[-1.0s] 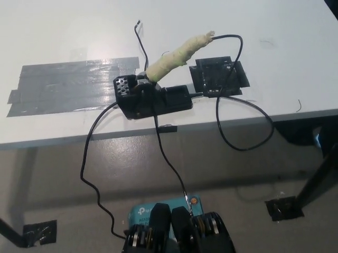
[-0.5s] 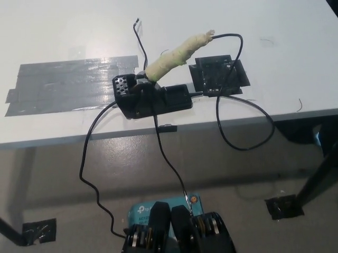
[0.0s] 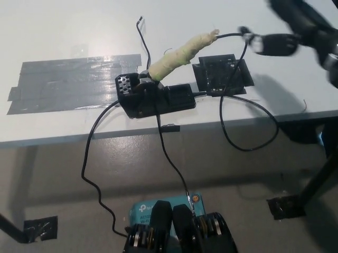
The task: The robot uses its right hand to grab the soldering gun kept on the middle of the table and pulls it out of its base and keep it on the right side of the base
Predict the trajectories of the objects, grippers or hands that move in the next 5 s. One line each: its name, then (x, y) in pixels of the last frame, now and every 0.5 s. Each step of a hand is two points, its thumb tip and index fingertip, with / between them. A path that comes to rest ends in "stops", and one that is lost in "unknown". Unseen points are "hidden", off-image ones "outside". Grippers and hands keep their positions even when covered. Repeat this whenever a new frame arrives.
soldering iron with yellow taped handle: (177, 58) (177, 58) (177, 58) (180, 59) (183, 60) (184, 60) (185, 59) (233, 12) (242, 3) (246, 57) (245, 89)
right robot hand: (241, 30)/(259, 0) (199, 24)/(200, 0) (195, 34)/(184, 14) (202, 61)/(176, 38) (204, 61)/(186, 42) (205, 61)/(188, 42) (206, 61)/(193, 46) (266, 19)/(256, 1) (270, 17)/(266, 0) (268, 71)/(264, 52) (264, 106)/(258, 80)
left robot hand: outside (47, 237)/(55, 246) (40, 231)/(48, 238) (45, 232)/(54, 241) (54, 235)/(62, 242) (64, 235)/(69, 244) (71, 239)/(75, 249) (67, 244)/(70, 252) (67, 246)/(69, 252) (70, 246)/(72, 252) (71, 245)/(73, 252)

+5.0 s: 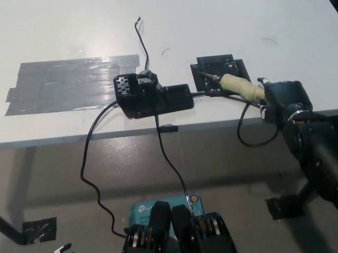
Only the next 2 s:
right robot hand: (264, 106)/(258, 80) (266, 121)/(259, 84) (271, 106)/(265, 55) (315, 129)/(313, 64) outside

